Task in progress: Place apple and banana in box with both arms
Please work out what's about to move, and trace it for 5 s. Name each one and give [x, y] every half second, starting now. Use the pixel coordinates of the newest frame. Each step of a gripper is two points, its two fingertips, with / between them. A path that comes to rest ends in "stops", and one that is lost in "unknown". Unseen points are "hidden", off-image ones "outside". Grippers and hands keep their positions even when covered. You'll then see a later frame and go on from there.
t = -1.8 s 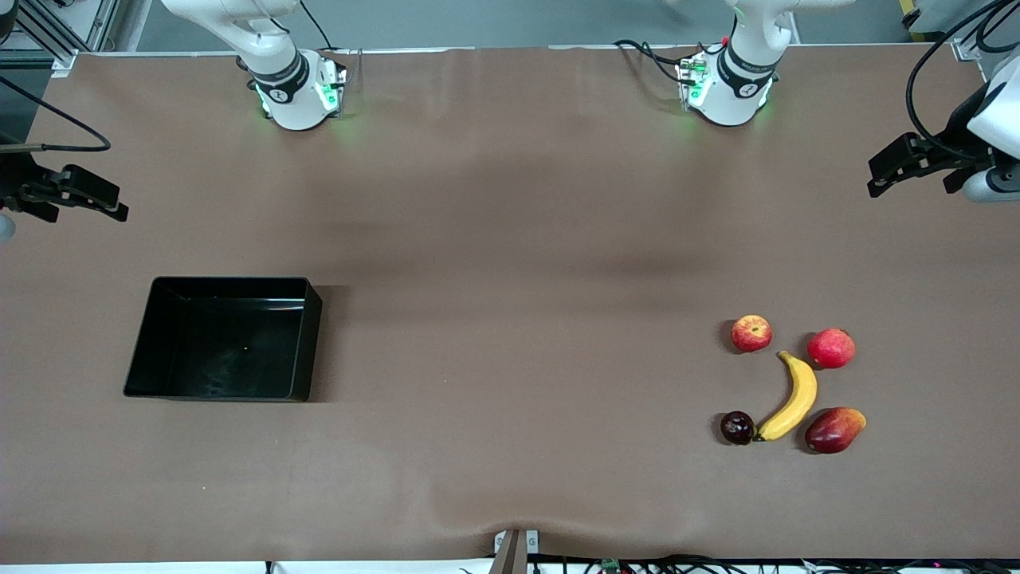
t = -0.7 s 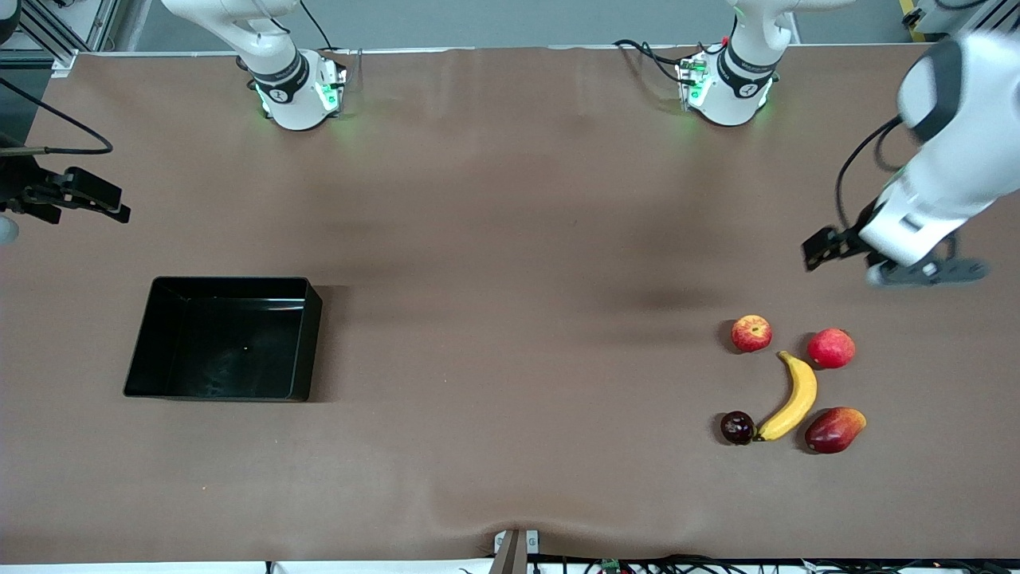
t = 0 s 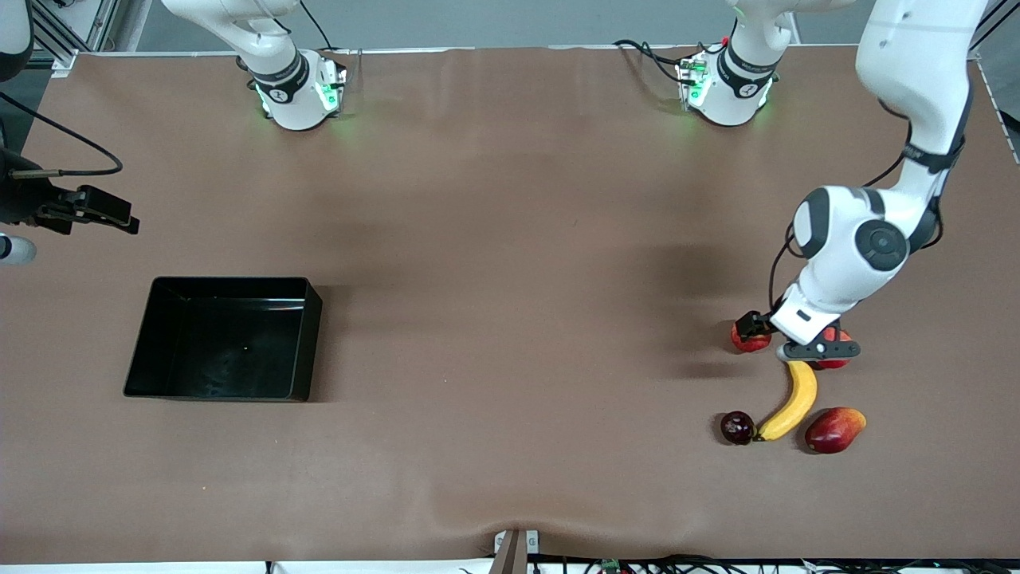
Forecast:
black box: [225, 338] [225, 338] [225, 338] [225, 338] [225, 338] [225, 338] [225, 338] [225, 338] [270, 349] [421, 331] [553, 309]
red-yellow apple: [751, 333] [751, 333] [753, 333] [766, 317] [769, 299] [745, 289] [715, 289] [701, 292] [693, 290] [676, 282] [644, 268]
robot's left gripper: [744, 339]/[787, 338] [733, 337]/[775, 336] [737, 338]/[772, 338] [747, 317]/[786, 318] [756, 298]/[799, 297] [722, 295]/[764, 287] [691, 297]/[732, 284] [683, 301]/[722, 288] [675, 298]/[714, 286] [665, 294]/[704, 281] [629, 276]/[667, 261]
robot's right gripper: [73, 228]/[134, 227] [78, 232]/[138, 232] [77, 261]/[133, 266] [67, 282]/[120, 289] [84, 301]/[130, 312] [103, 342]/[148, 347] [129, 347]/[165, 350] [150, 349]/[153, 348] [188, 368]/[190, 368] [351, 350]/[353, 350] [472, 316]/[474, 316]

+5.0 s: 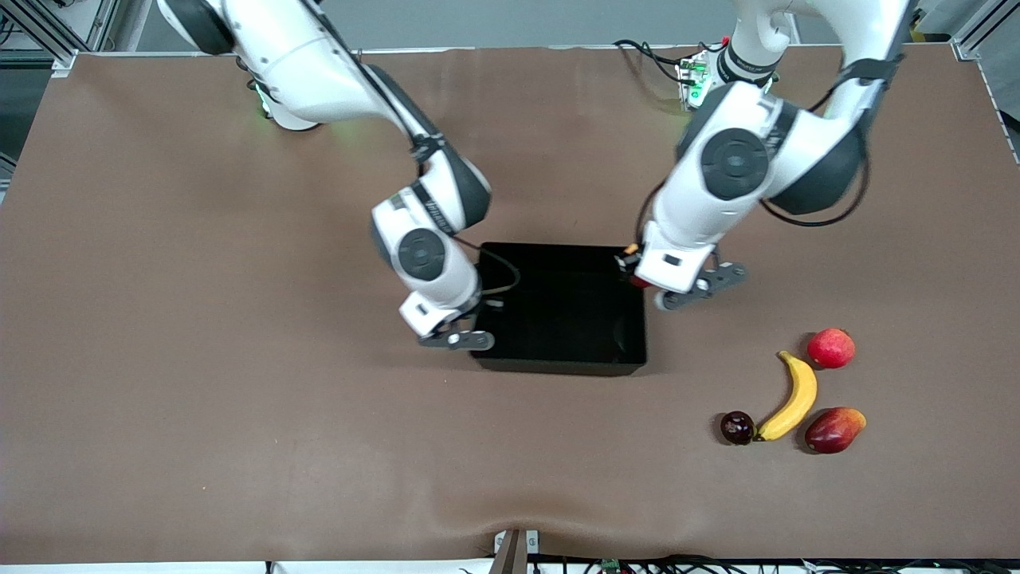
black box: [559, 308] [582, 303] [596, 300] stops
red-yellow apple: [641, 266] [632, 271] hidden [630, 287] stops
robot's left gripper: [624, 275]/[662, 259] [609, 268]/[644, 252] [615, 287]/[648, 271] [619, 298]/[649, 283] [616, 301]/[646, 286] [621, 310]/[660, 290] [743, 337]/[794, 330] [790, 365]/[838, 383] [797, 373]/[839, 397] [787, 379]/[825, 394] [795, 380]/[828, 391]
robot's right gripper: [478, 315]/[480, 315] [513, 308]/[523, 309] [480, 316]/[522, 319] [359, 338]/[408, 345] [199, 316]/[252, 314] [115, 247]/[174, 240] [97, 209]/[157, 206] [88, 208]/[149, 207] [73, 206]/[136, 206] [86, 214]/[148, 214] [78, 214]/[140, 213]

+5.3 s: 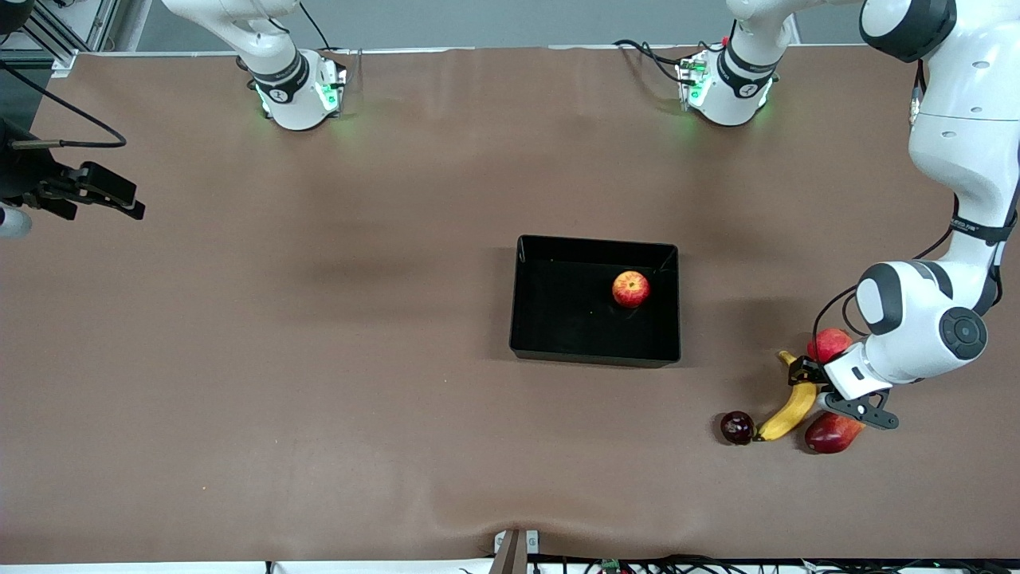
yellow banana: [794, 397] [797, 399] [765, 382] [733, 365] [672, 341] [595, 313] [561, 302] stops
robot's left gripper: [793, 381]/[823, 392] [798, 387]/[817, 393] [820, 385]/[841, 393] [778, 354]/[801, 363] [653, 318]/[675, 325] [578, 281]/[598, 287] [570, 286]/[588, 291] [559, 287]/[581, 292] [586, 306]/[635, 312] [736, 304]/[799, 295] [830, 239]/[903, 234]

